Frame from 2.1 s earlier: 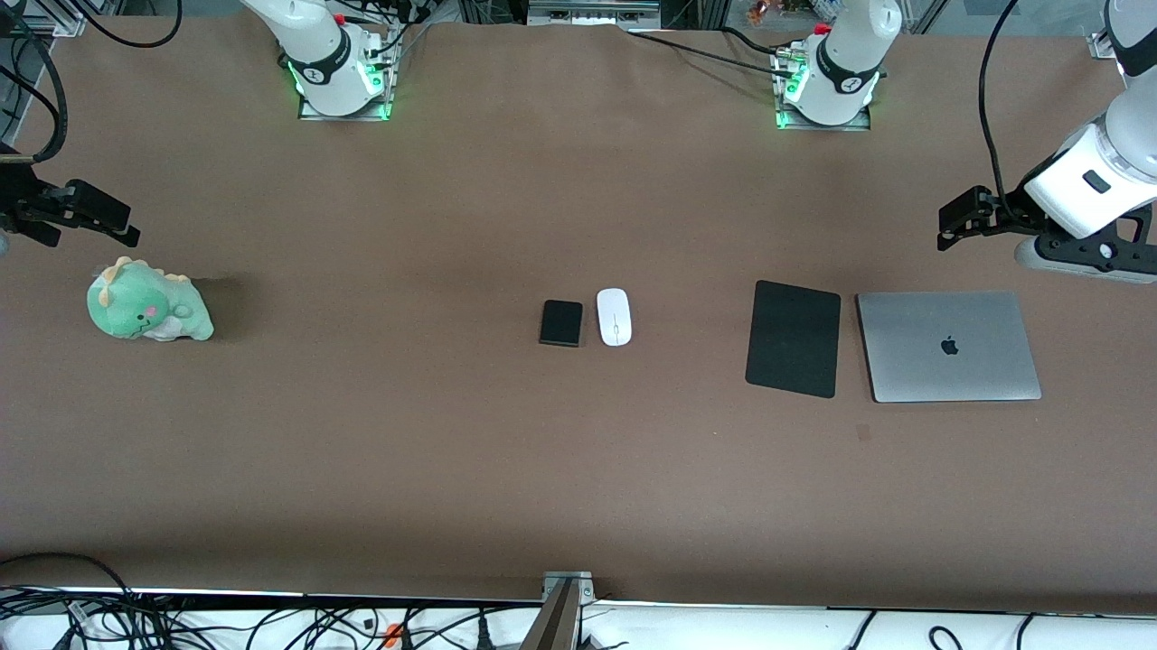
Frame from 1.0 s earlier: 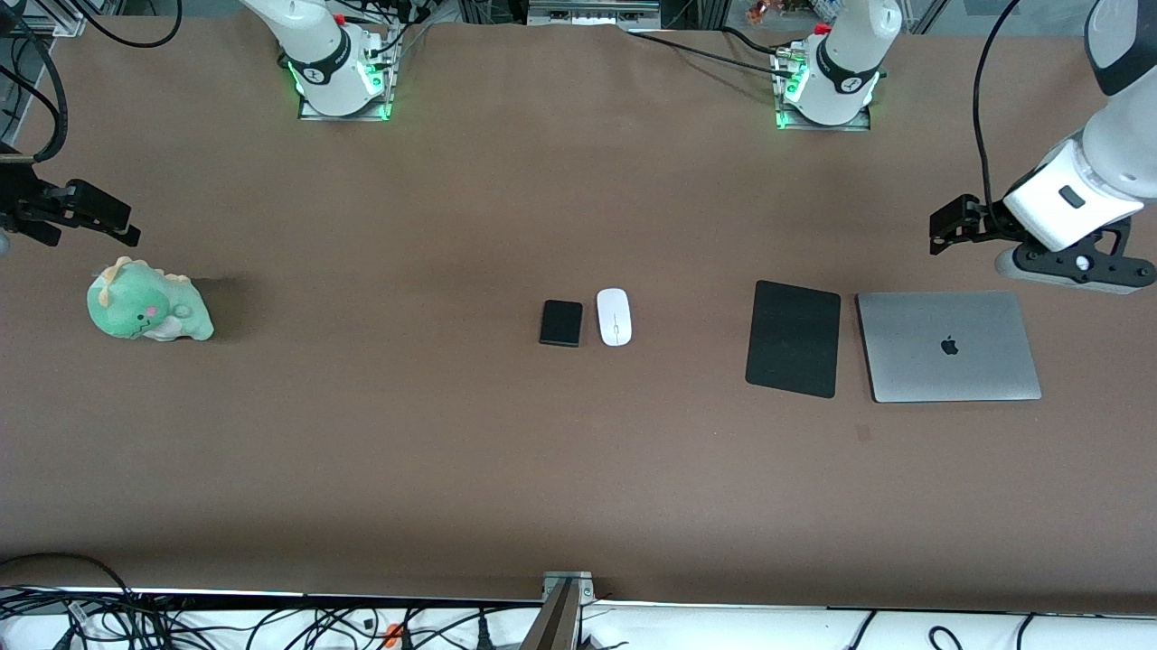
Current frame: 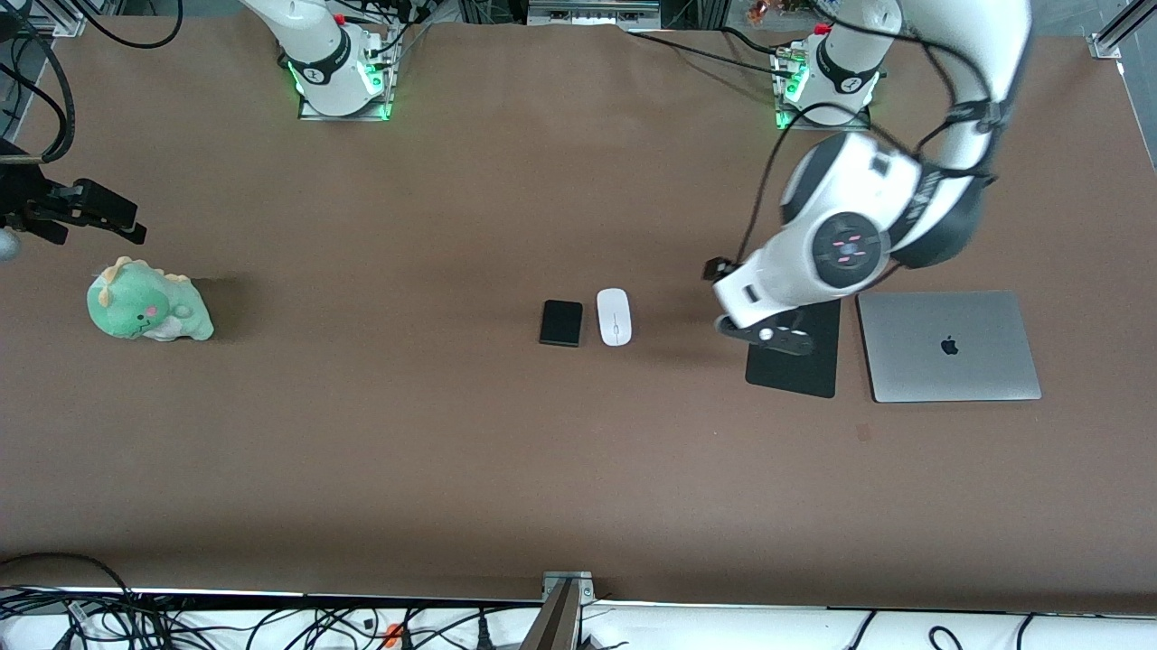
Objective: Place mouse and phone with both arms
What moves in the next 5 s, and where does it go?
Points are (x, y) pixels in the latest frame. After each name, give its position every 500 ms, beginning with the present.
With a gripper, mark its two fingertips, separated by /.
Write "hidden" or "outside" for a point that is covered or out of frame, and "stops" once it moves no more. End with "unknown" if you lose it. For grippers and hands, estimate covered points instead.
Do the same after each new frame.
white computer mouse: (615, 316) hidden hidden hidden hidden hidden hidden (808, 335) (816, 344) stops
robot's left gripper: (723, 278)/(777, 292) (625, 314)/(675, 311) (589, 313)/(635, 313) (596, 323)/(642, 323) (603, 326)/(634, 327) (627, 326)/(657, 325) (724, 336)/(757, 335) (796, 345)/(828, 348) (796, 354)/(828, 357) (798, 353)/(846, 359) (843, 350)/(900, 355)
robot's right gripper: (68, 238)/(140, 238) (92, 233)/(162, 232) (179, 261)/(242, 256) (220, 283)/(278, 280) (274, 311)/(330, 315) (314, 306)/(369, 318) (410, 310)/(461, 327) (475, 313)/(521, 332) (532, 312)/(578, 320) (534, 321)/(579, 325) (540, 327)/(586, 330)

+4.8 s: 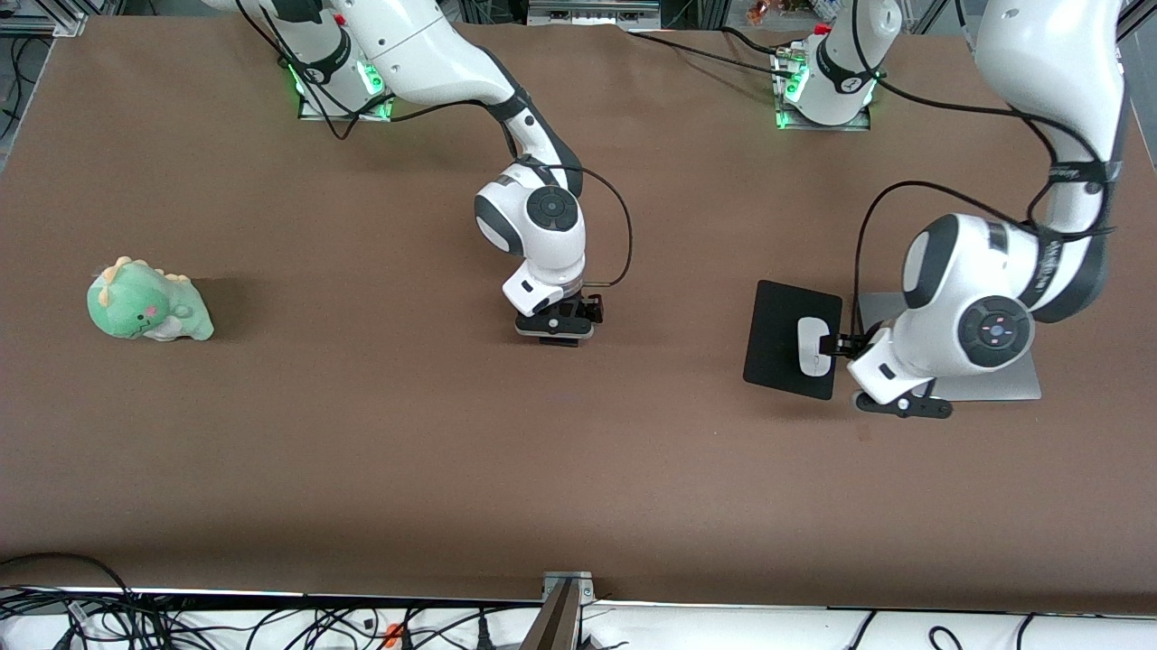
small black phone: (560, 323) (560, 323) (513, 346) (465, 370) (399, 386) (313, 359) (273, 334) stops
robot's left gripper: (829, 349)/(884, 353) (862, 341)/(923, 349) (926, 303)/(995, 315) (976, 265)/(1055, 274) (985, 259)/(1063, 263) (978, 237)/(1055, 242) (957, 234)/(1036, 243) (981, 229)/(1065, 236) (979, 230)/(1062, 238) stops
robot's right gripper: (538, 325)/(584, 328) (543, 329)/(584, 331) (539, 334)/(577, 333) (489, 359)/(530, 352) (371, 390)/(414, 384) (270, 361)/(312, 364) (244, 338)/(283, 340) (246, 337)/(285, 341) (251, 338)/(297, 341) (219, 320)/(270, 321) (130, 277)/(188, 278)

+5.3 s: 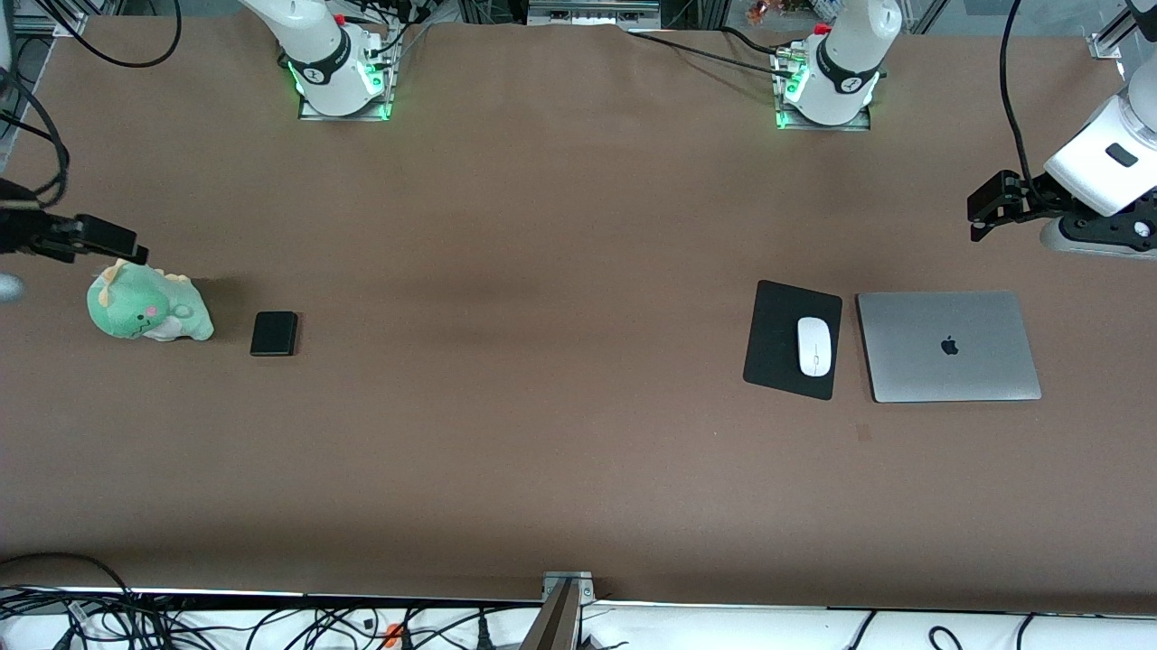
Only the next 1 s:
robot's right gripper: (78, 256)/(144, 258) (30, 244)/(105, 247) (29, 250)/(104, 253)

